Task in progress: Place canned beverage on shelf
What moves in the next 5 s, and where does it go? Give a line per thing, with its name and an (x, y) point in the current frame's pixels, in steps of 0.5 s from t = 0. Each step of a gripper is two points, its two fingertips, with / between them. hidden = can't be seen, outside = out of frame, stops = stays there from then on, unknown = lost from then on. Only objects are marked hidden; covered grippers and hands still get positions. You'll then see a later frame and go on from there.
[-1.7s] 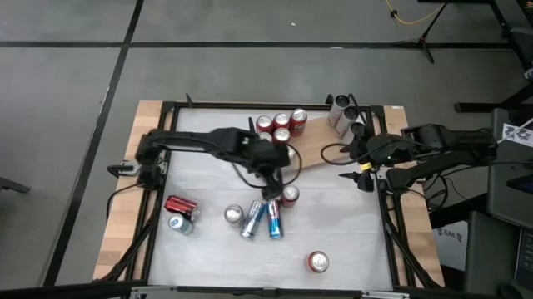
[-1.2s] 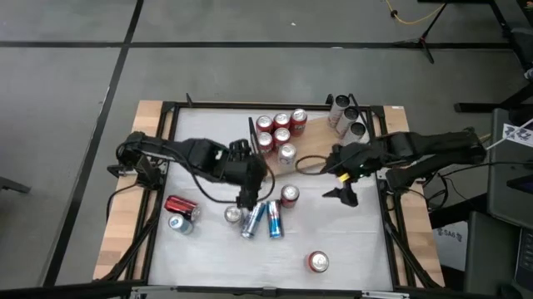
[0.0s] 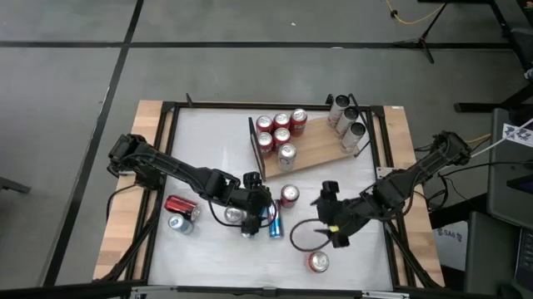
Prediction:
red soda can: (289, 196) (289, 196) (289, 196) (289, 196) (289, 196) (287, 196) (291, 190) (302, 176) (310, 164) (308, 155) (307, 154)
robot's left gripper: (267, 195)/(267, 217) (268, 194)/(268, 216) (268, 194)/(269, 216) (269, 194)/(269, 216) (269, 194)/(269, 216) (269, 194)/(269, 217) (268, 195)/(269, 217) (266, 196)/(266, 219) (262, 187)/(262, 211) stops
robot's right gripper: (314, 228)/(311, 205) (296, 199)/(298, 178) (290, 200)/(292, 179) (290, 202)/(291, 182) (289, 204)/(290, 184) (288, 202)/(289, 183) (289, 200)/(290, 185) (304, 188)/(305, 171) (312, 168)/(312, 151) (308, 155)/(308, 140) (306, 157)/(306, 142)

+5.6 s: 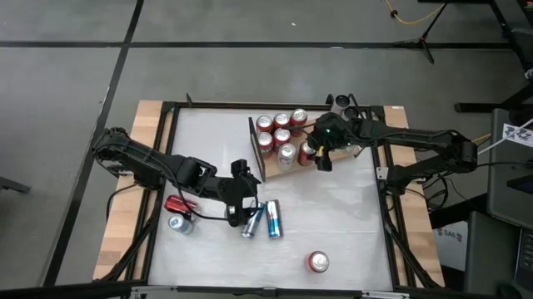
silver soda can: (234, 216) (234, 216) (234, 216) (234, 216) (234, 216) (234, 216) hidden hidden hidden (274, 182) (279, 182)
robot's left gripper: (261, 183)/(262, 207) (261, 183)/(262, 207) (251, 192)/(258, 211) (225, 199)/(243, 206) (223, 207)/(243, 213) (225, 212)/(245, 217) (225, 211)/(244, 217) (226, 210)/(240, 217) (250, 184)/(258, 197) (256, 168)/(259, 184) (275, 164)/(274, 181)

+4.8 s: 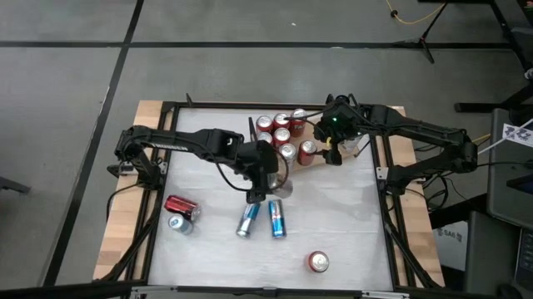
silver soda can: (281, 186) (277, 176) (274, 168) (275, 167) (275, 170) (270, 183) hidden hidden hidden hidden (247, 203)
blue and silver slim can: (248, 218) (243, 217) (238, 215) (231, 212) (224, 210) (216, 207) (209, 205) stops
robot's left gripper: (272, 172)/(272, 189) (274, 154)/(271, 170) (274, 153)/(267, 169) (274, 155)/(267, 171) (273, 156)/(268, 172) (263, 175)/(256, 191) (252, 198)/(242, 211) (245, 200)/(233, 215) (248, 198)/(239, 215) (248, 198)/(243, 216) (245, 196)/(248, 213)

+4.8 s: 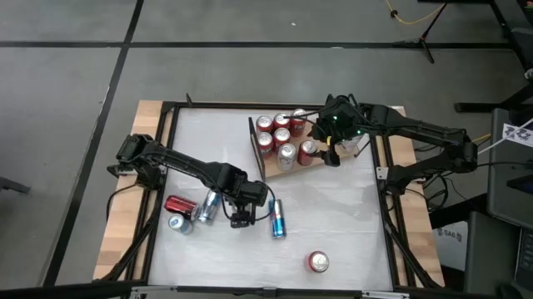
robot's left gripper: (246, 197)/(246, 215) (238, 195)/(247, 210) (236, 199)/(247, 212) (236, 201)/(246, 213) (240, 203)/(248, 215) (247, 198)/(247, 211) (249, 191)/(248, 208) (253, 190)/(253, 208) (263, 184)/(263, 203) (247, 157)/(246, 178) (229, 160)/(231, 179)
robot's right gripper: (310, 156)/(308, 137) (310, 156)/(308, 137) (310, 156)/(308, 137) (310, 156)/(308, 137) (310, 156)/(308, 137) (310, 156)/(308, 137) (310, 156)/(308, 137) (310, 156)/(308, 137) (306, 153)/(304, 133) (297, 152)/(297, 135) (280, 178)/(275, 157)

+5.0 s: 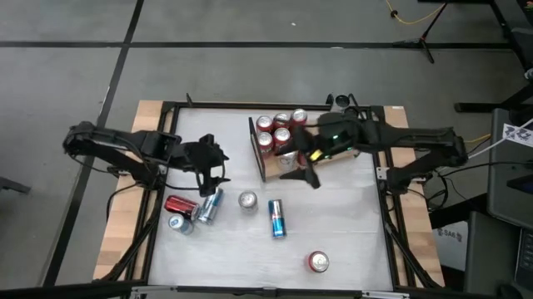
silver soda can: (247, 202) (247, 202) (247, 202) (247, 202) (247, 202) (247, 202) (248, 201) (251, 200) (253, 199) (270, 191) (286, 184)
robot's left gripper: (229, 160)/(231, 179) (225, 166)/(227, 184) (217, 169)/(219, 186) (213, 171)/(216, 187) (213, 172)/(216, 188) (213, 172)/(216, 188) (213, 172)/(216, 188) (213, 172)/(216, 188) (213, 172)/(216, 188) (214, 172)/(217, 188) (218, 172)/(222, 188)
robot's right gripper: (280, 178)/(275, 157) (255, 202)/(250, 181) (250, 207)/(247, 188) (248, 207)/(246, 188) (248, 208)/(246, 189) (247, 207)/(245, 188) (247, 208)/(246, 189) (247, 207)/(246, 191) (256, 206)/(254, 190) (273, 196)/(270, 179) (292, 191)/(288, 175)

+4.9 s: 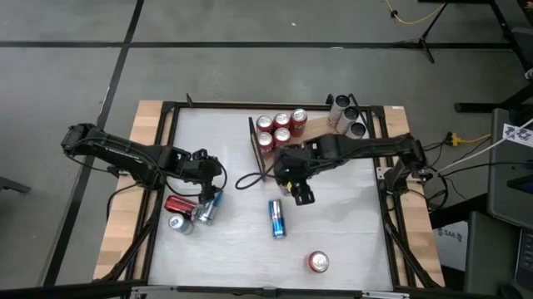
silver soda can: (286, 185) (288, 178) (277, 172) (276, 169) (274, 161) stops
robot's right gripper: (288, 190)/(285, 174) (290, 182)/(287, 166) (280, 176)/(276, 160) (278, 174)/(274, 159) (277, 167)/(273, 152) (274, 168)/(271, 153) (274, 168)/(270, 153) (274, 169)/(270, 152) (275, 170)/(270, 150) (275, 167)/(271, 147) (276, 163)/(272, 143)

